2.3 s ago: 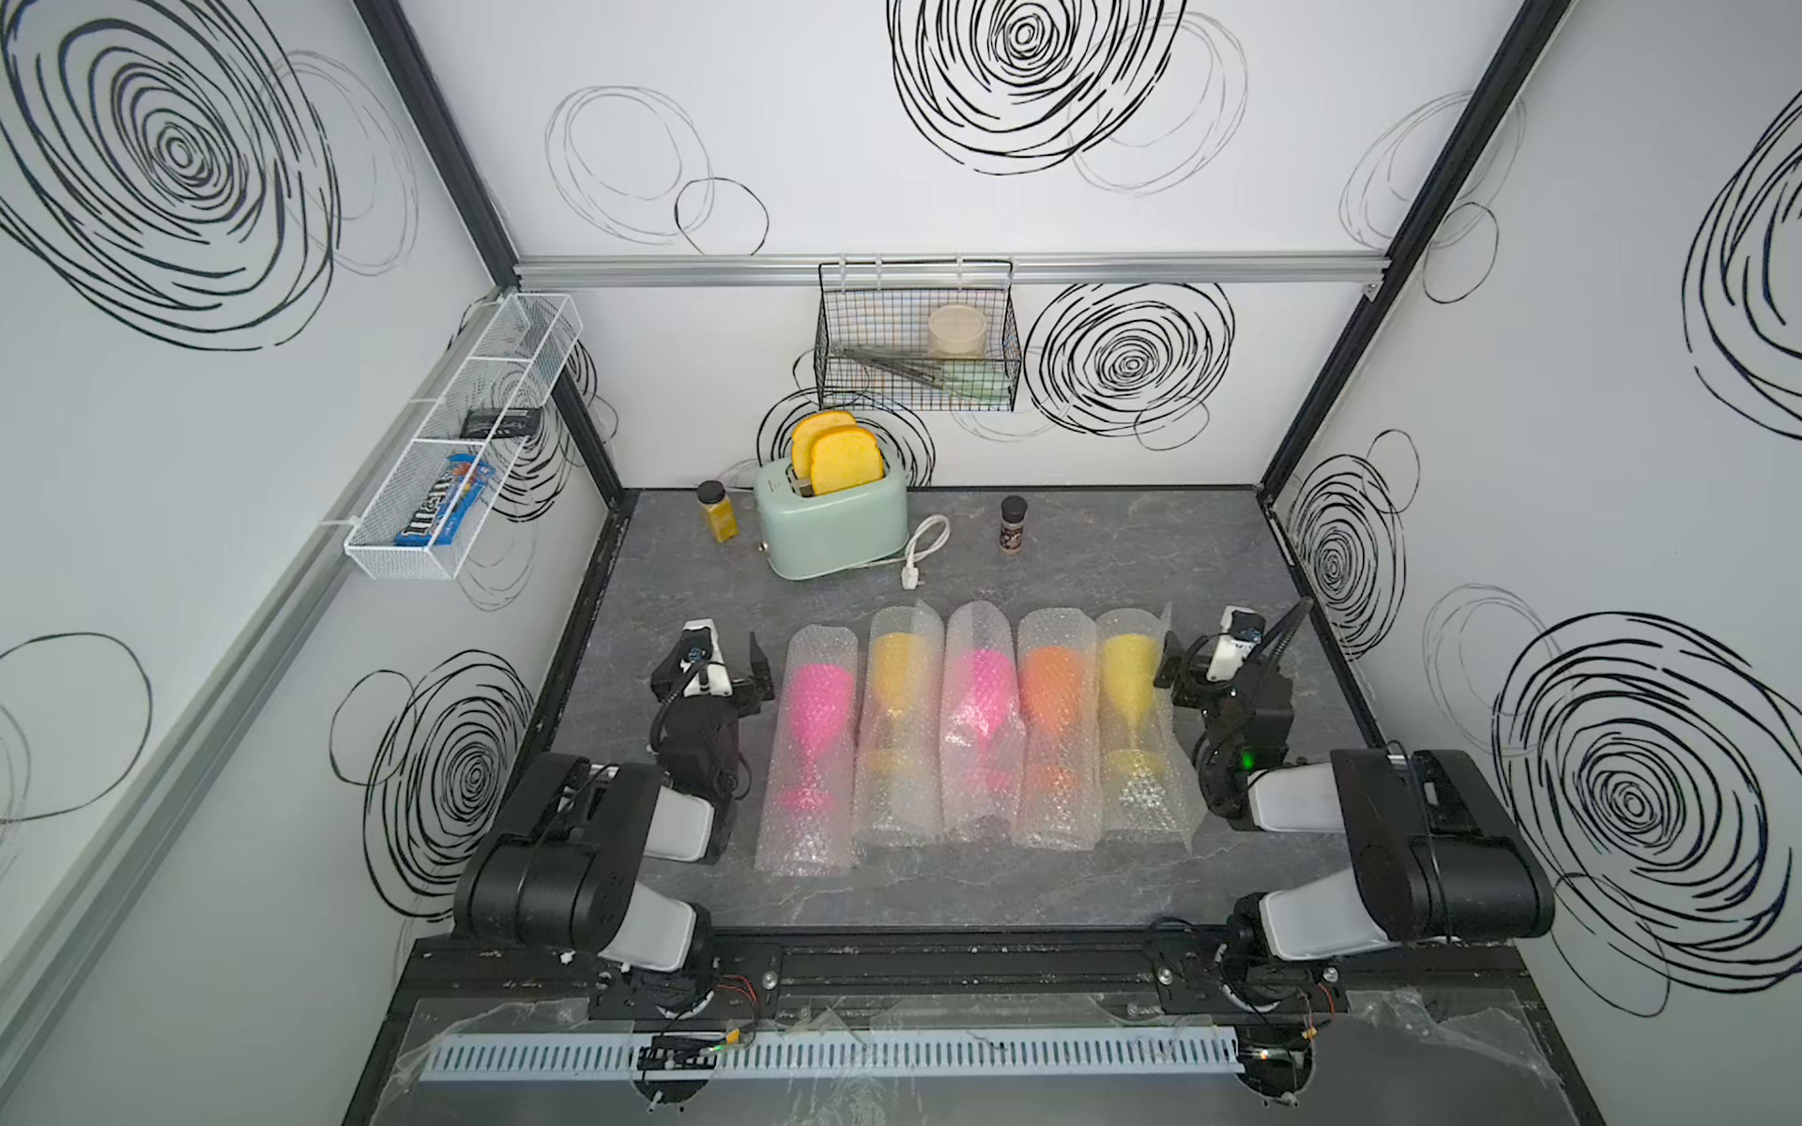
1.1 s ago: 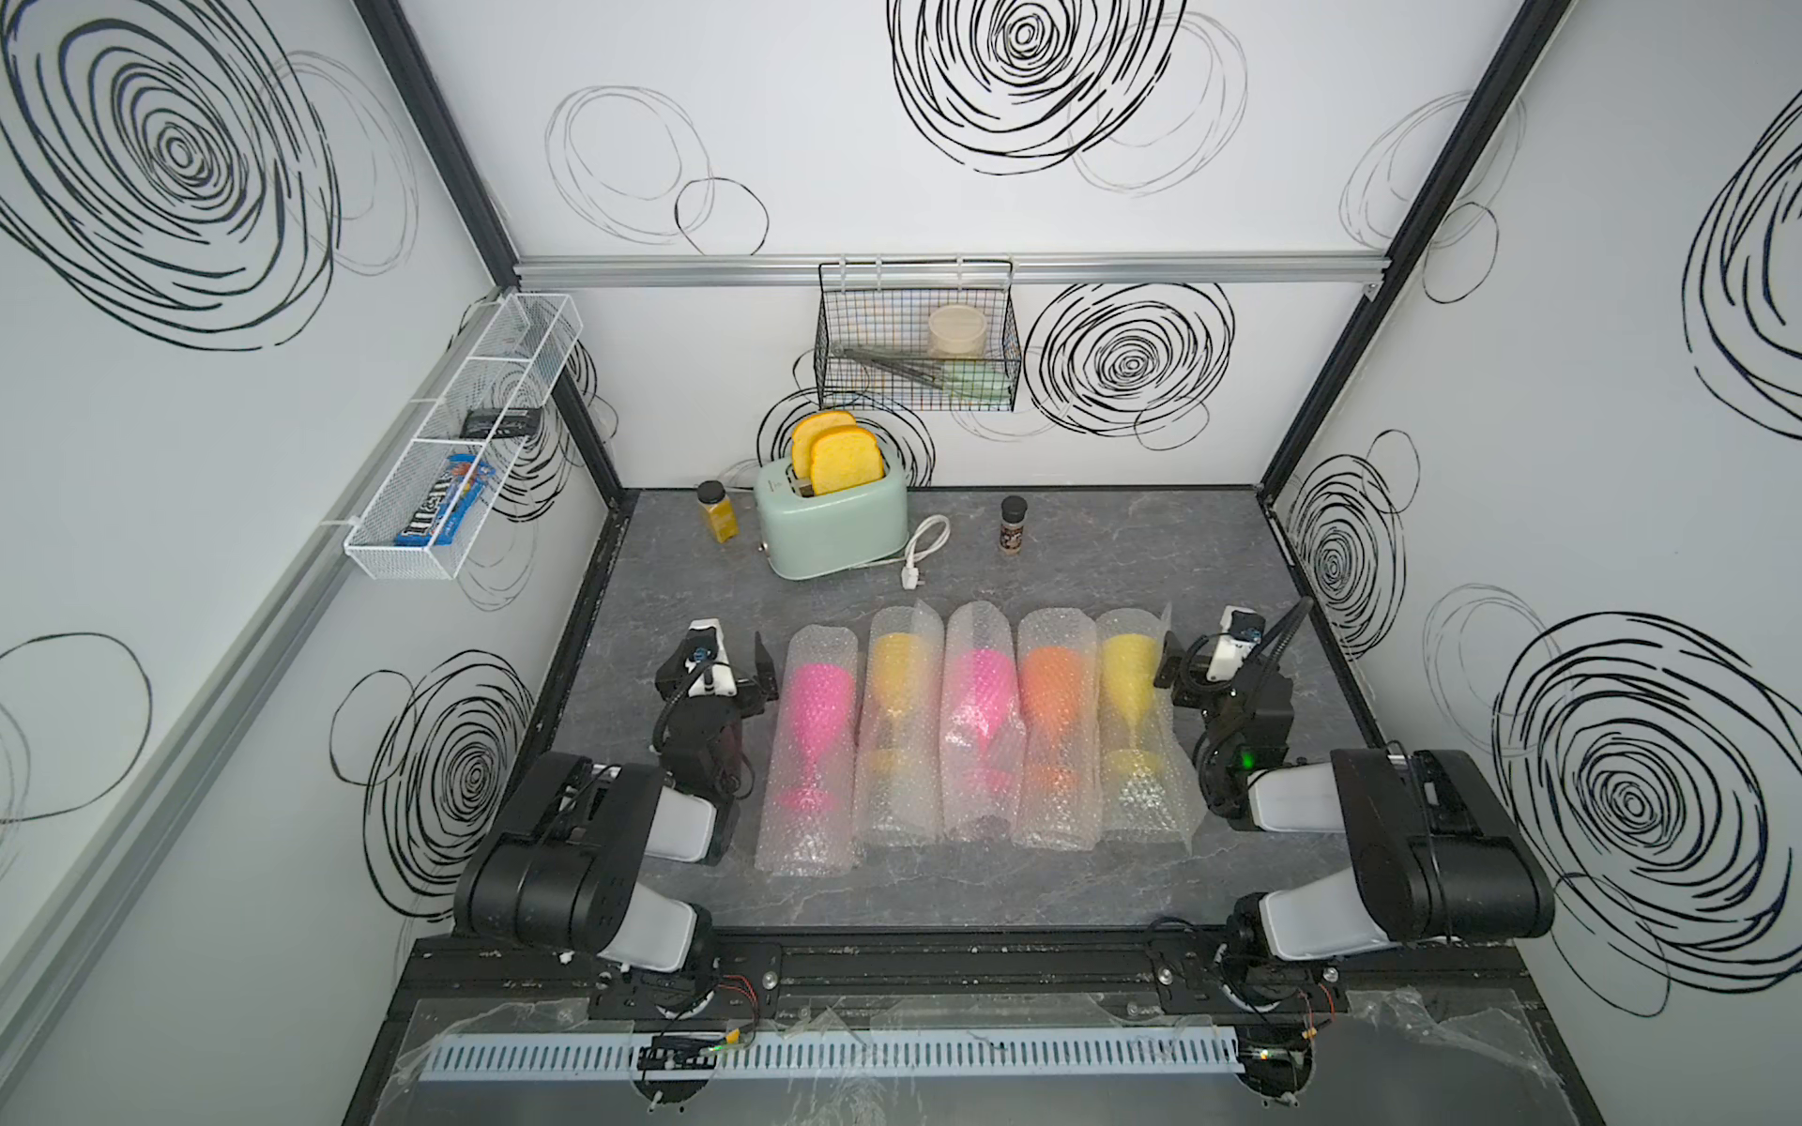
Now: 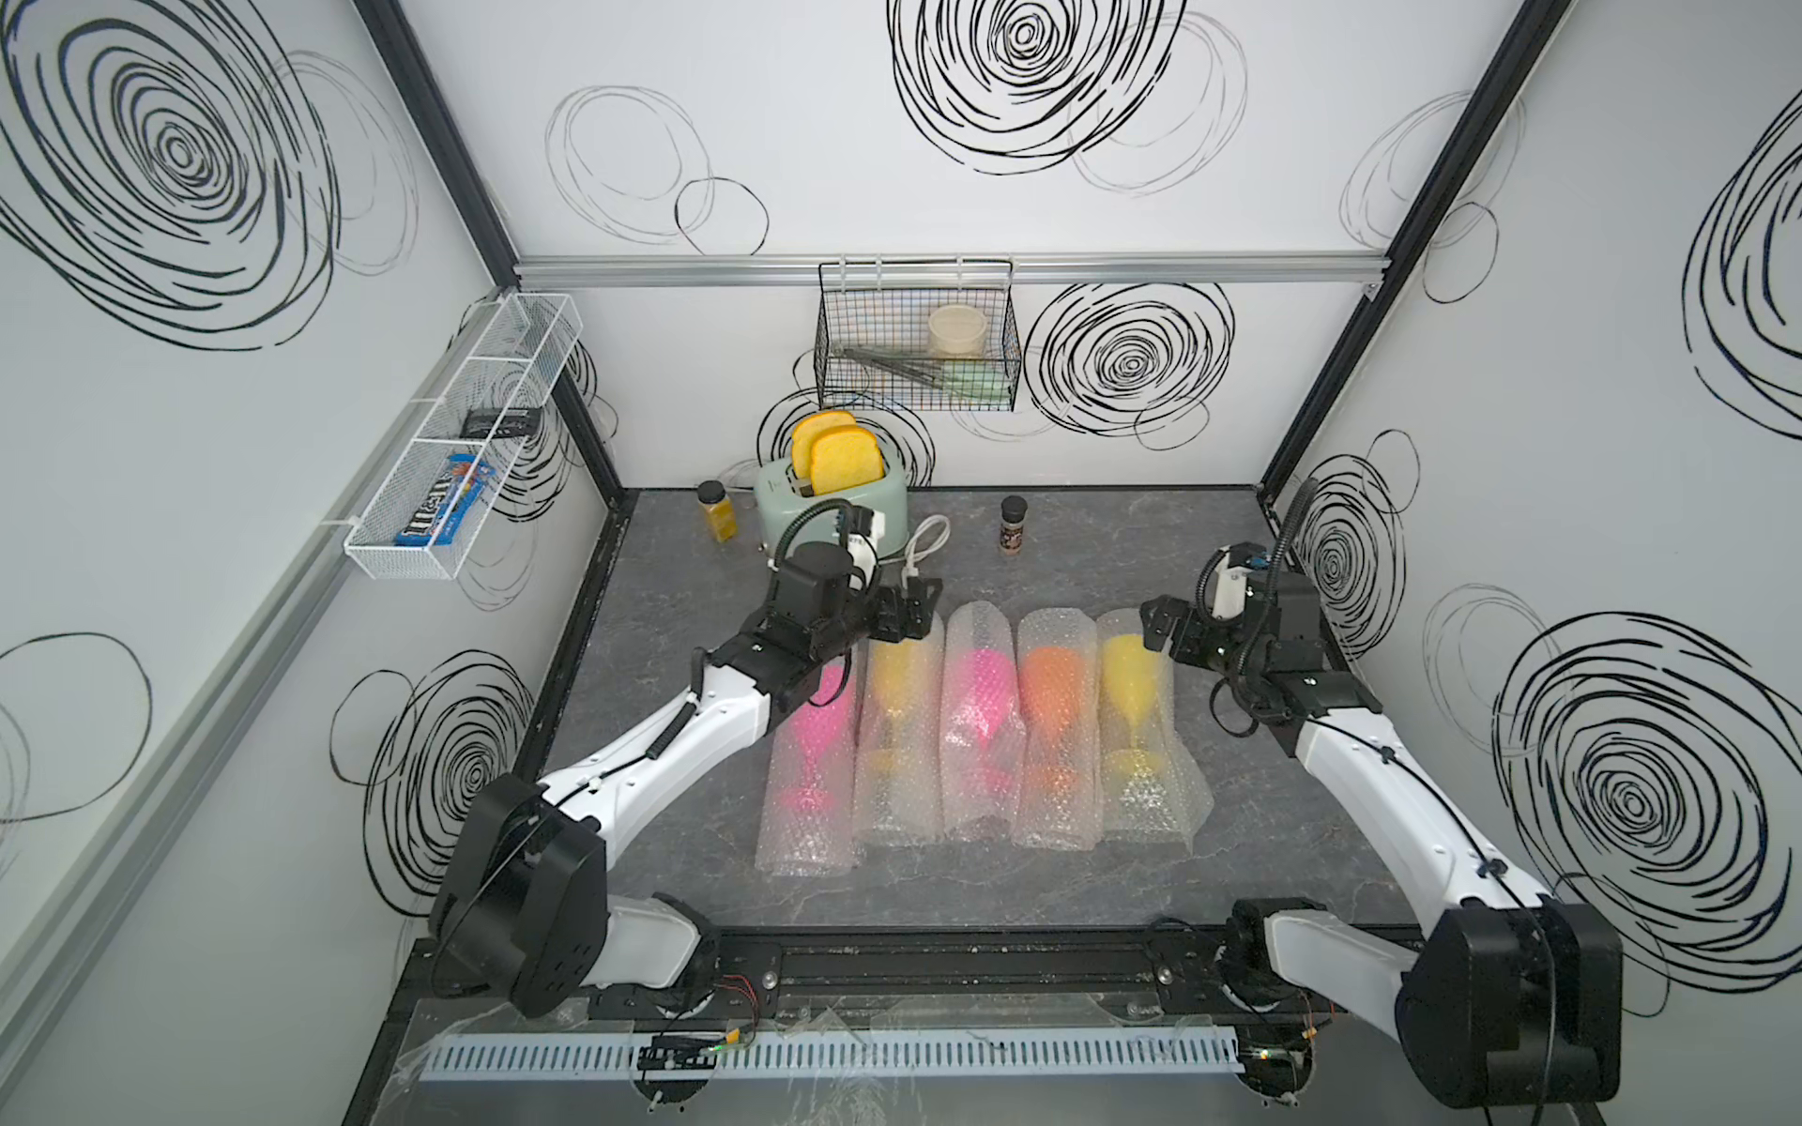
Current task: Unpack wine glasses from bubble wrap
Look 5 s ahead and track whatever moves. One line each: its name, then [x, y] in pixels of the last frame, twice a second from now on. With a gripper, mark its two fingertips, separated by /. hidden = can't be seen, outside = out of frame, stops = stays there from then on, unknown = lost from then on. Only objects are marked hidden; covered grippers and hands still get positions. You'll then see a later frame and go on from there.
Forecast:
left gripper: [940, 583]/[932, 616] [1022, 647]/[1010, 674] [1090, 683]/[1083, 702] [1122, 694]/[1117, 711] [1145, 699]/[1142, 716] [1168, 704]/[1166, 721] [1162, 718]/[1159, 731] stops
right gripper: [1143, 636]/[1143, 605] [1134, 683]/[1130, 655] [1145, 706]/[1142, 682] [1153, 713]/[1151, 692] [1158, 717]/[1157, 698] [1163, 721]/[1163, 704] [1158, 714]/[1158, 702] [1159, 711]/[1159, 699] [1158, 704]/[1158, 693] [1155, 696]/[1155, 684] [1152, 687]/[1152, 676]

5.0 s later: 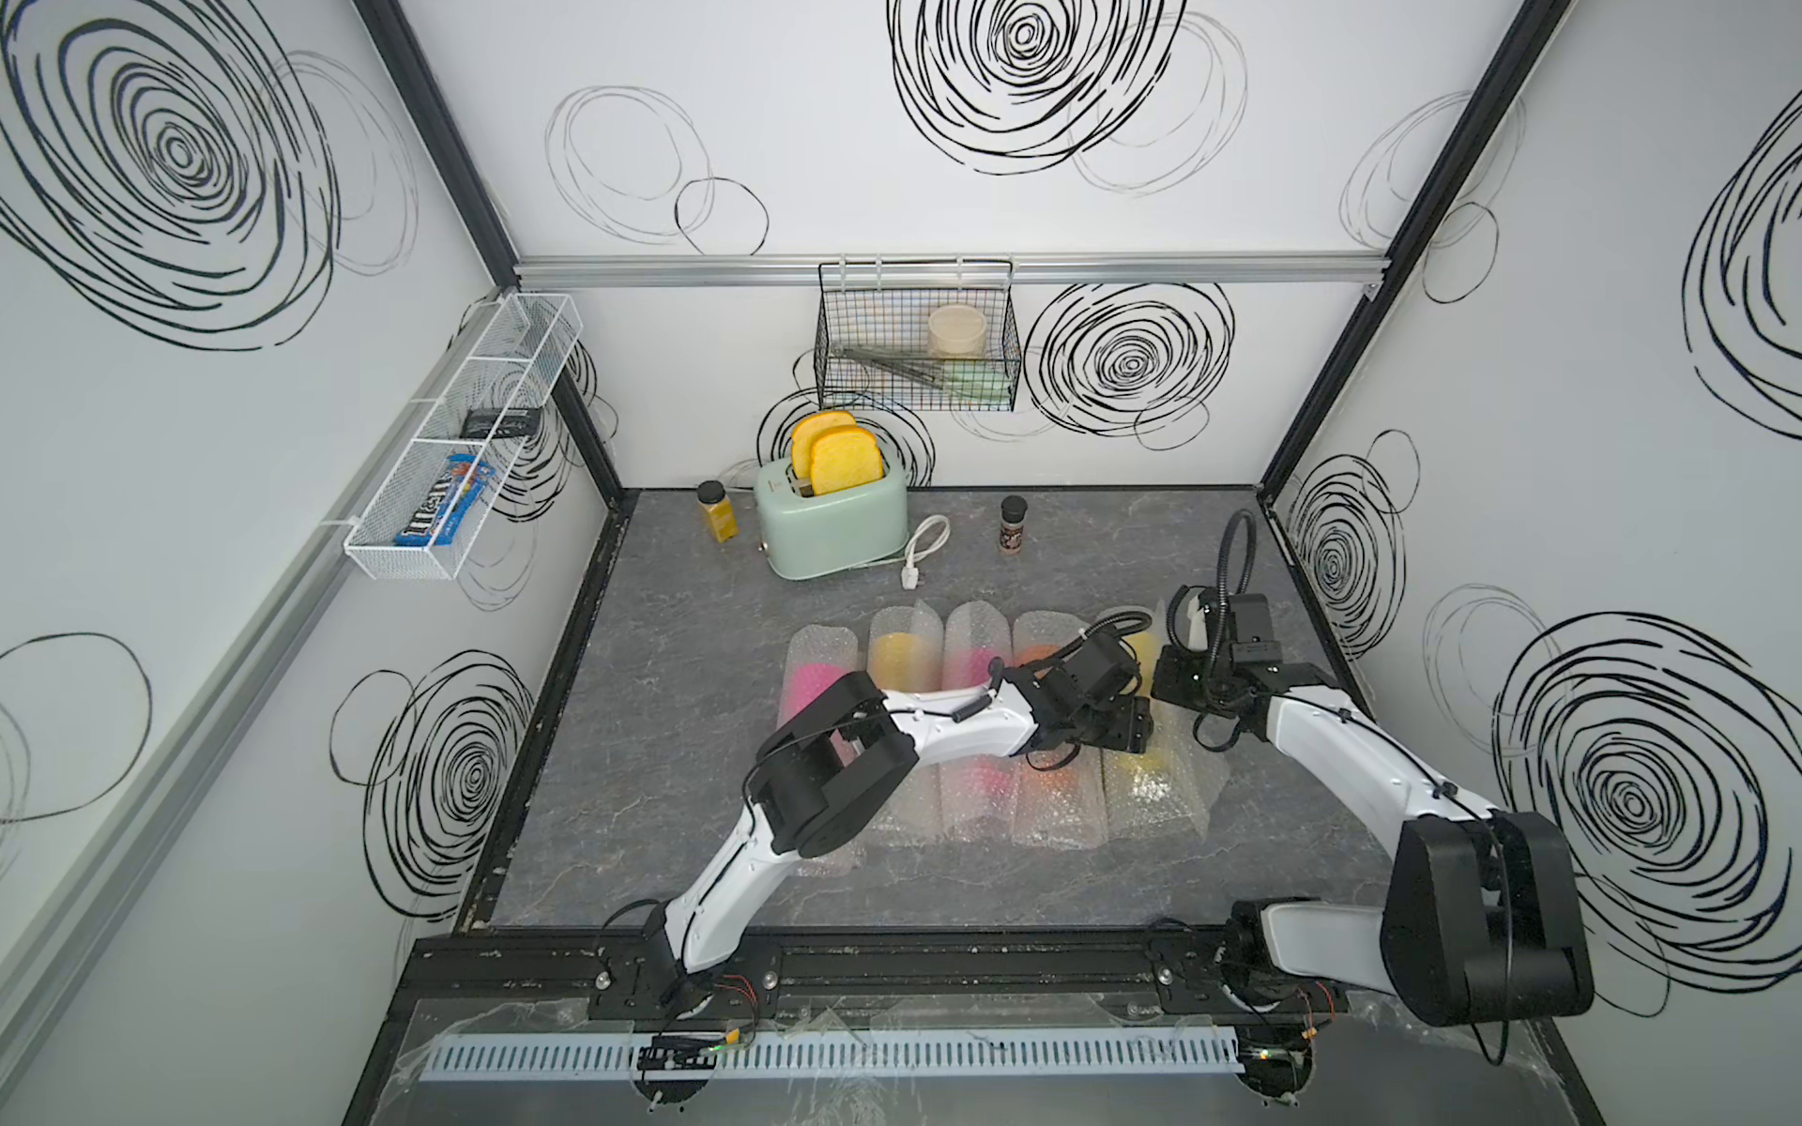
left gripper: [1152, 726]/[1149, 738] [1157, 701]/[1154, 712] [1158, 684]/[1155, 695] [1153, 692]/[1151, 704] [1151, 692]/[1148, 704] [1148, 692]/[1145, 704] [1146, 691]/[1144, 703] [1147, 683]/[1144, 695] stops

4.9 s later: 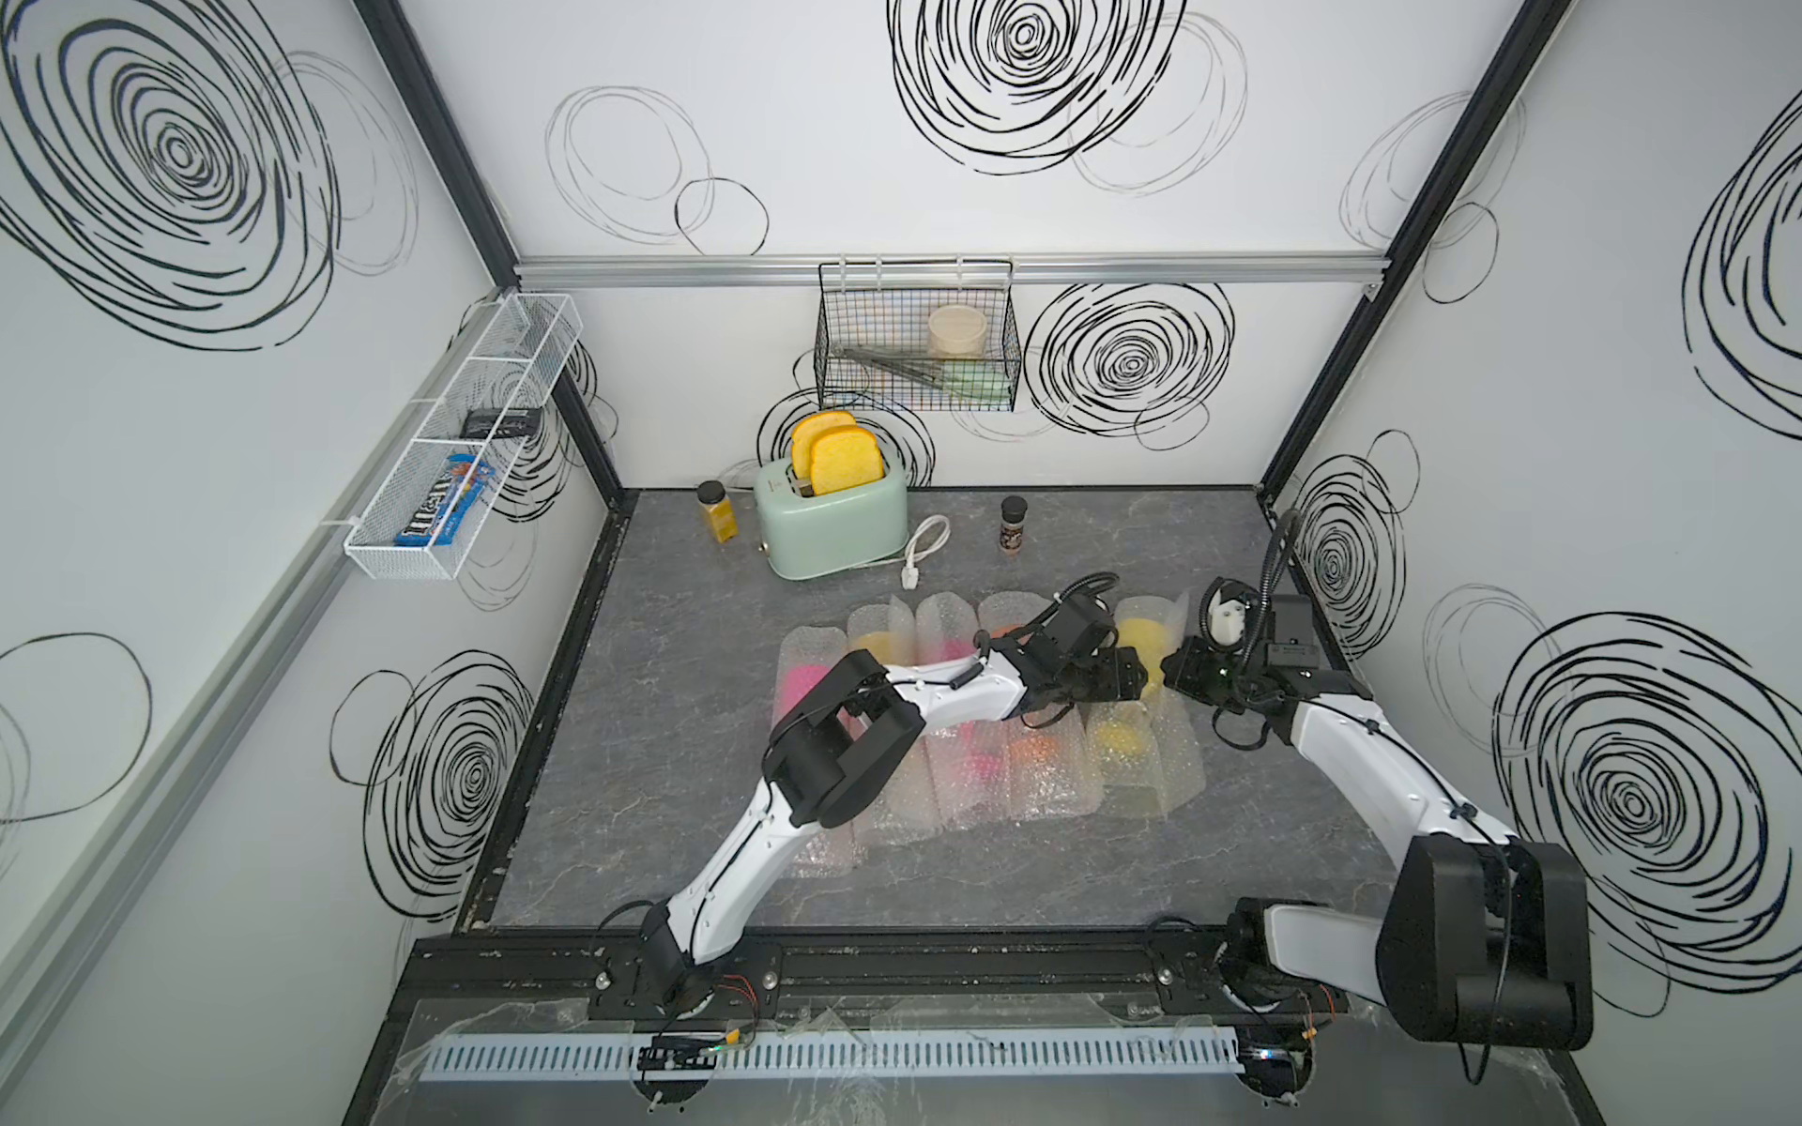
left gripper: [1149, 673]/[1146, 684] [1152, 676]/[1149, 687] [1143, 673]/[1140, 685] [1129, 664]/[1126, 675] [1126, 650]/[1123, 662] [1144, 677]/[1141, 688] [1126, 684]/[1123, 695] [1109, 672]/[1107, 684] [1095, 657]/[1092, 670] [1086, 649]/[1084, 663] [1098, 668]/[1096, 682]
right gripper: [1160, 670]/[1160, 662] [1177, 676]/[1177, 667] [1200, 696]/[1202, 687] [1228, 708]/[1230, 699] [1245, 687]/[1247, 665] [1220, 708]/[1221, 690] [1182, 699]/[1182, 680] [1164, 686]/[1166, 663] [1151, 674]/[1157, 646] [1140, 659]/[1150, 629] [1139, 632]/[1154, 608]

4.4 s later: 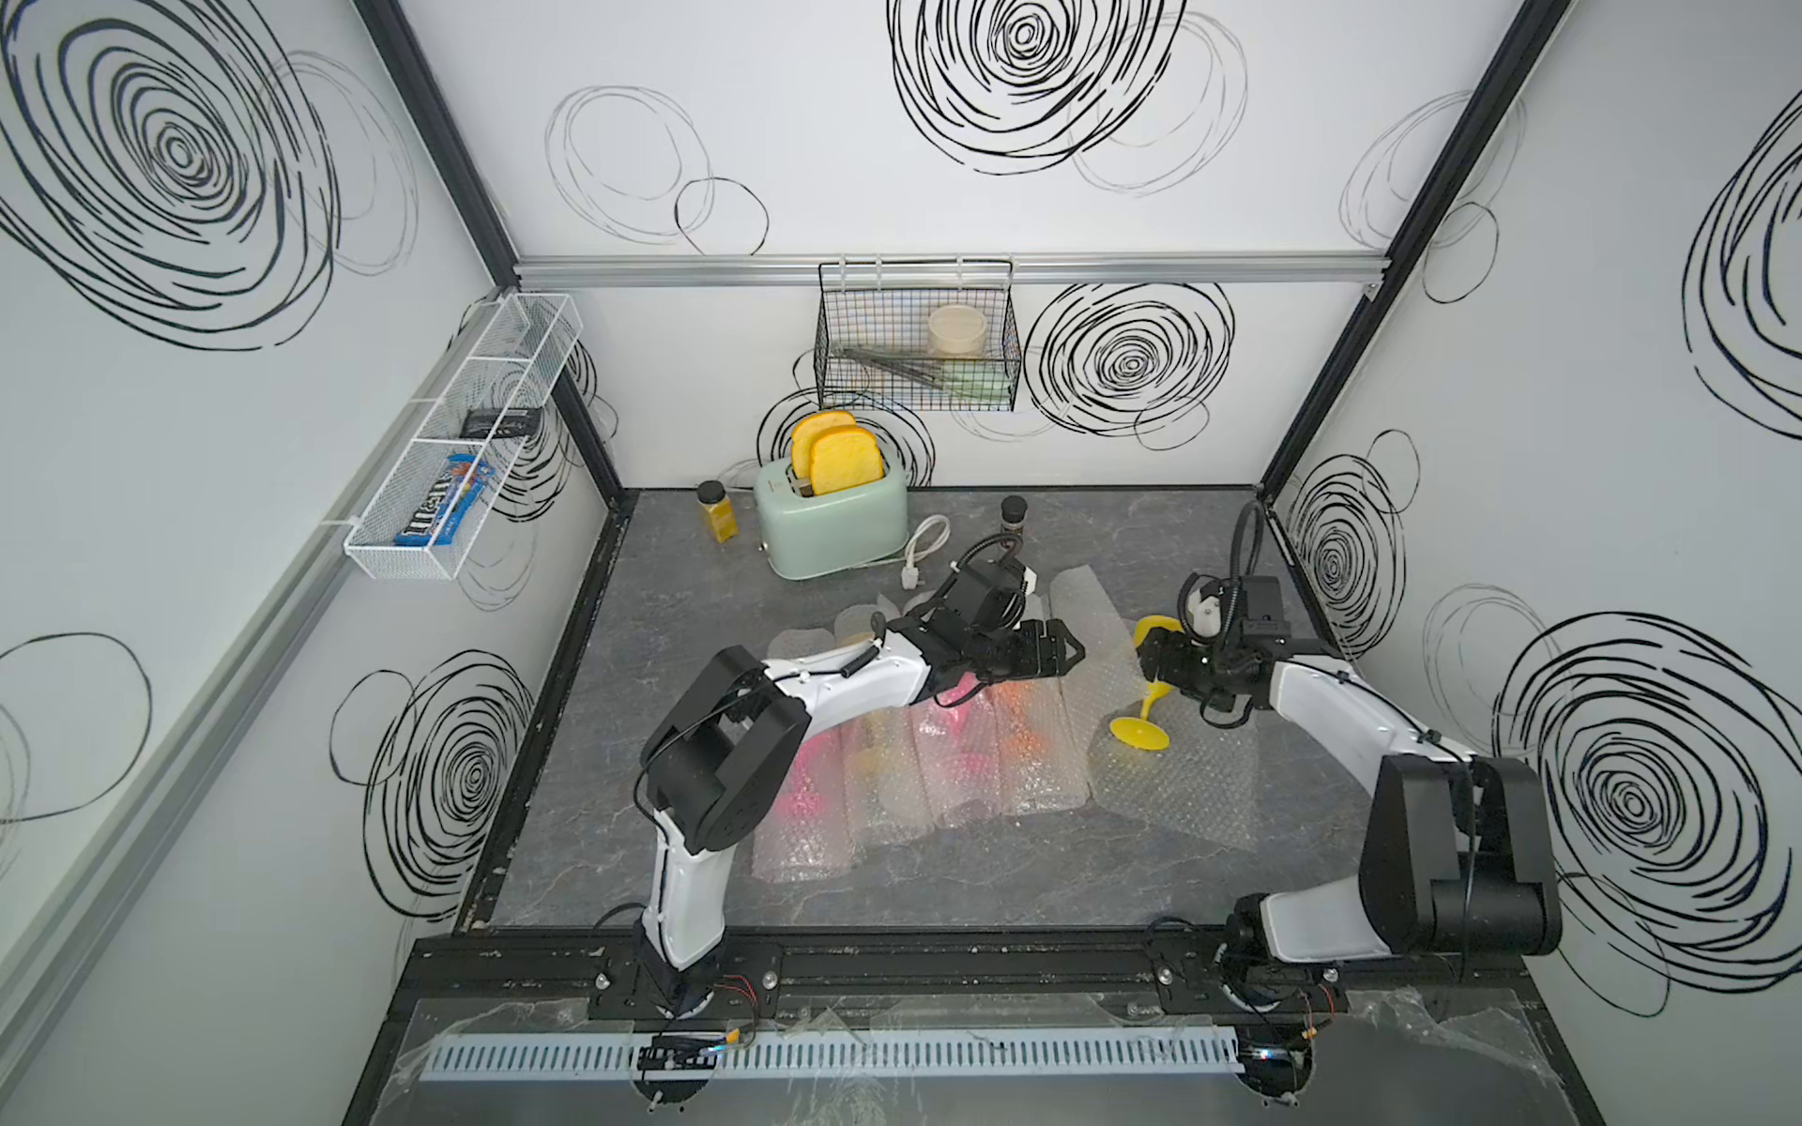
yellow wine glass: [1152, 681] [1154, 681] [1157, 681] [1153, 685] [1143, 695] [1128, 687] [1121, 676] [1117, 668] [1158, 634] [1230, 583] [1230, 569]
bubble-wrapped orange glass: [1025, 701] [1025, 701] [1025, 701] [1025, 701] [1025, 701] [1012, 690] [999, 680] [989, 673] stops
bubble-wrapped pink glass: [949, 709] [949, 709] [949, 709] [949, 709] [949, 709] [942, 703] [932, 695] stops
left gripper: [1084, 645]/[1081, 659] [1095, 664]/[1094, 678] [1107, 684]/[1107, 698] [1159, 752]/[1155, 771] [1171, 774]/[1166, 785] [1135, 762]/[1130, 774] [1121, 748]/[1115, 759] [1121, 736]/[1115, 748] [1129, 727]/[1122, 740] [1143, 718]/[1135, 735] [1126, 698]/[1121, 712]
right gripper: [1140, 664]/[1149, 633] [1139, 638]/[1153, 612] [1137, 611]/[1157, 591] [1133, 629]/[1153, 611] [1135, 645]/[1149, 628] [1128, 637]/[1141, 626] [1124, 634]/[1135, 626] [1119, 636]/[1131, 627] [1156, 610]/[1166, 602] [1219, 566]/[1228, 560] [1216, 543]/[1225, 538]

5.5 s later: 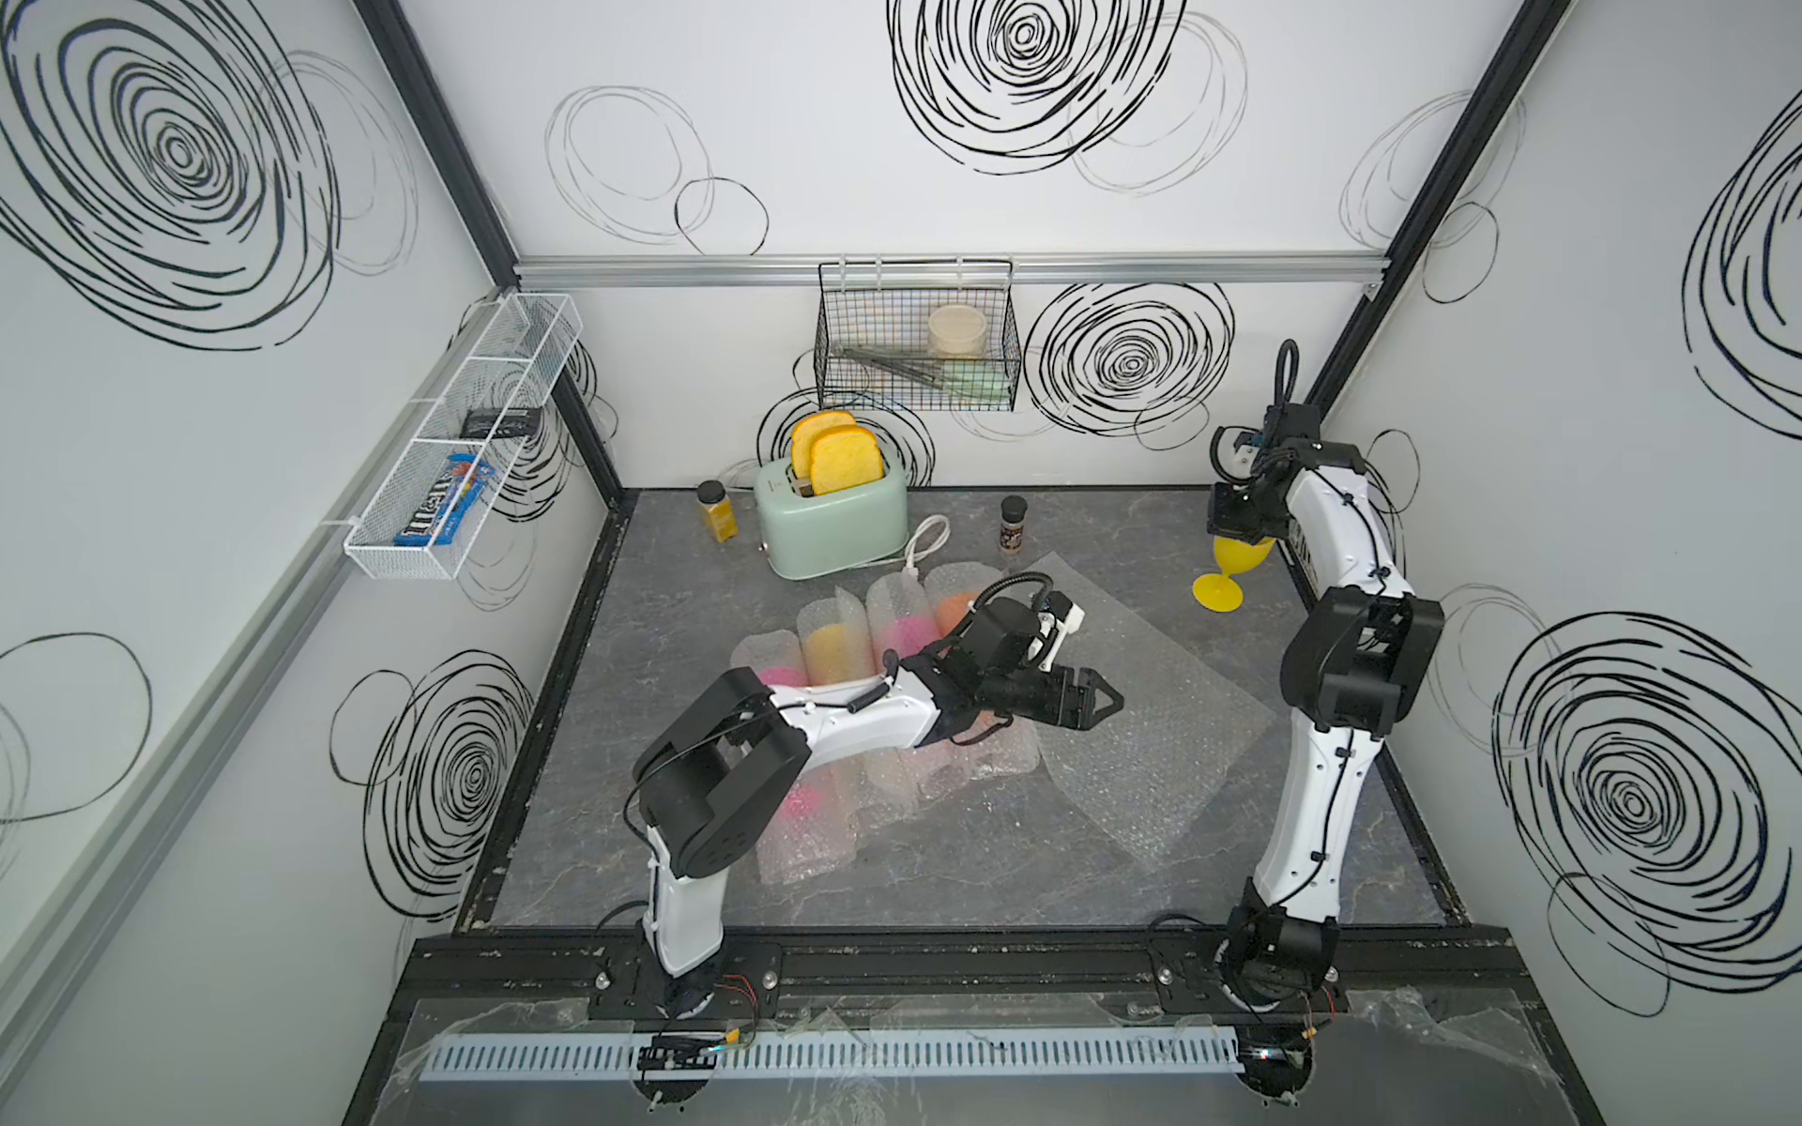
clear bubble wrap sheet: [1140, 709] [1140, 709] [1140, 709] [1140, 709] [1139, 710] [1143, 715] [1176, 727] [1185, 731] [1197, 741] stops
left gripper: [1123, 695]/[1118, 709] [1122, 696]/[1117, 710] [1114, 689]/[1108, 703] [1080, 644]/[1073, 659] [1003, 616]/[992, 636] stops
right gripper: [1222, 538]/[1230, 532] [1217, 536]/[1236, 533] [1225, 512]/[1250, 511] [1182, 528]/[1192, 497] [1089, 688]/[1103, 661] [1097, 729]/[1111, 708] [1133, 732]/[1145, 720] [1073, 719]/[1087, 702] [1084, 746]/[1098, 741] stops

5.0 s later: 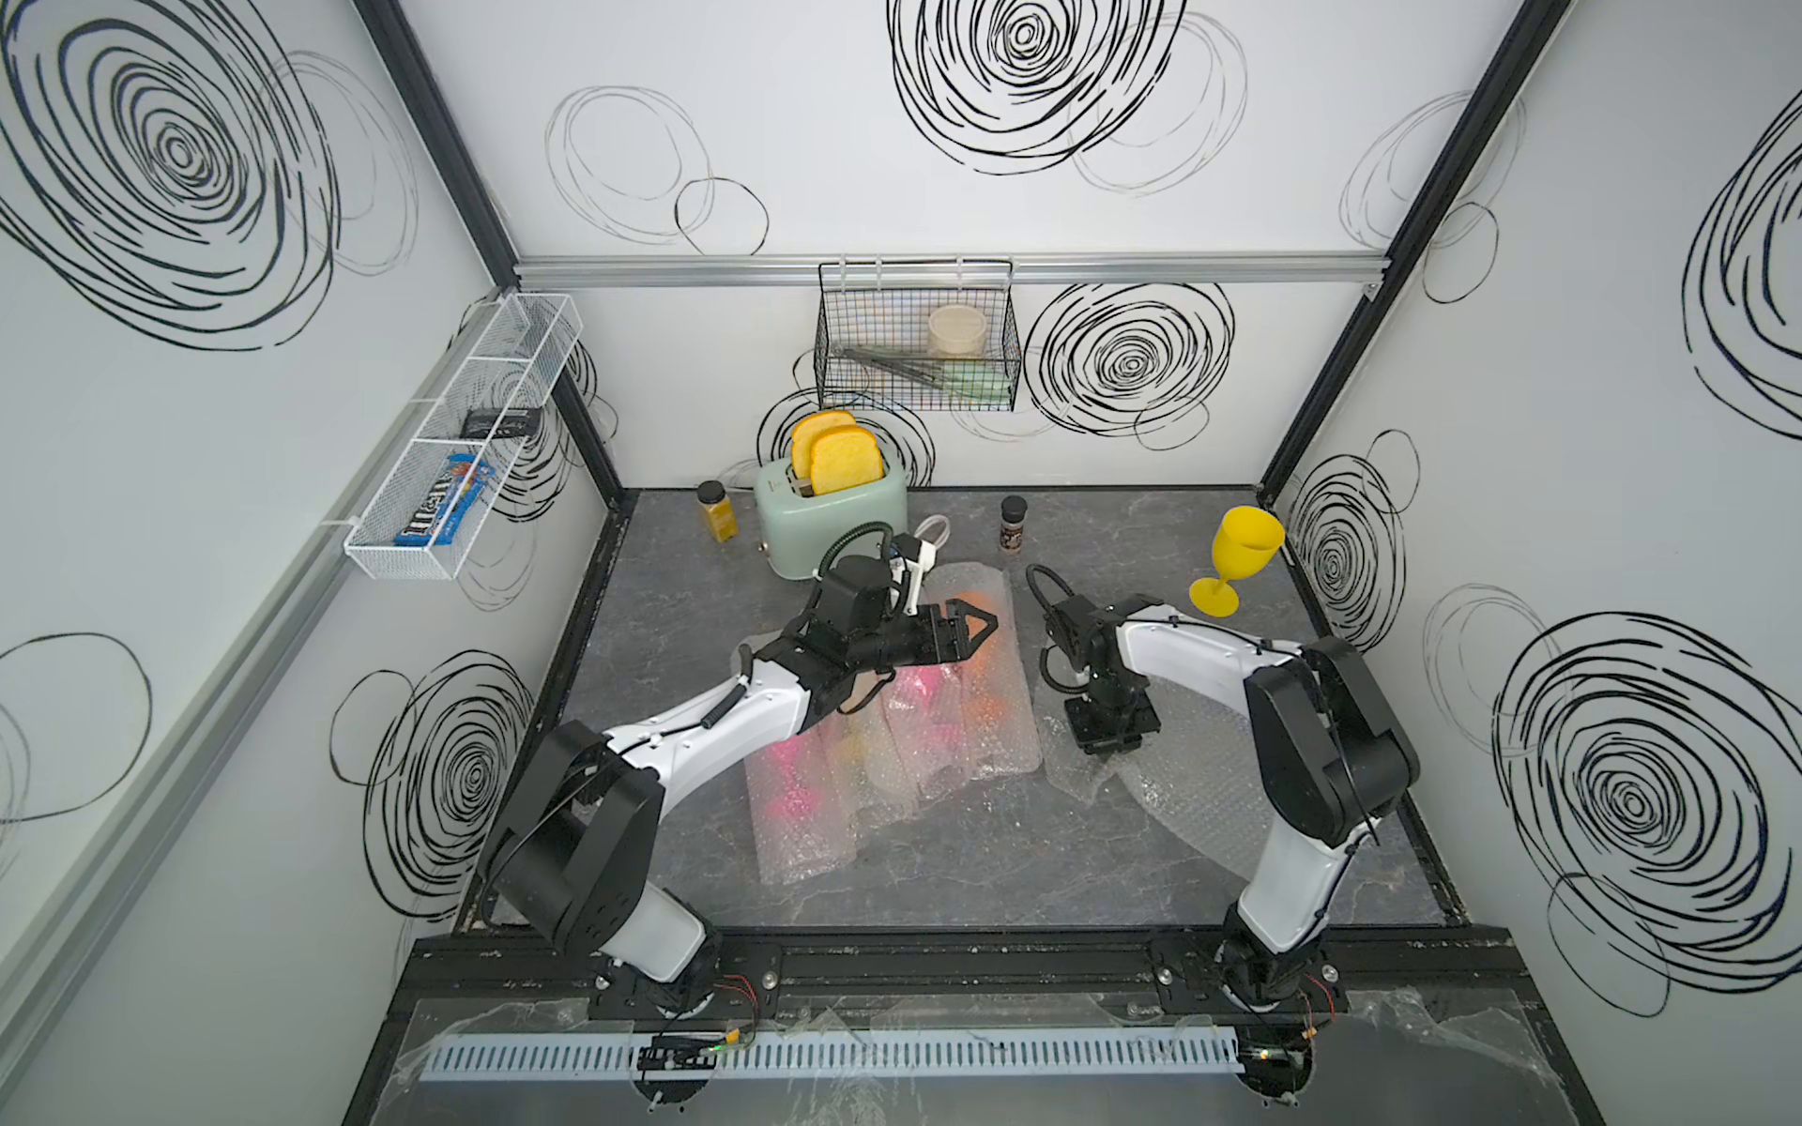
clear bubble wrap sheet: [1199, 740] [1199, 704] [1219, 723] [1207, 726] stops
bubble-wrapped orange glass: [986, 670] [986, 670] [986, 670] [986, 670] [988, 670] [991, 673] [997, 681] [1008, 704] stops
left gripper: [997, 619]/[988, 639] [997, 614]/[988, 633] [997, 619]/[988, 639] [997, 617]/[988, 634] [1017, 635]/[1011, 649] [1022, 670]/[1017, 681] [1014, 676]/[1008, 687] [1028, 718]/[1022, 729] stops
right gripper: [1087, 754]/[1101, 752] [1095, 712]/[1109, 707] [1135, 732]/[1174, 732] [1076, 678]/[1080, 650] [1031, 660]/[1030, 636] [1017, 684]/[1019, 667] [1031, 707]/[1033, 692] [1033, 726]/[1036, 715] [1033, 715]/[1034, 702] [1033, 704]/[1033, 690] [1033, 698]/[1033, 684]

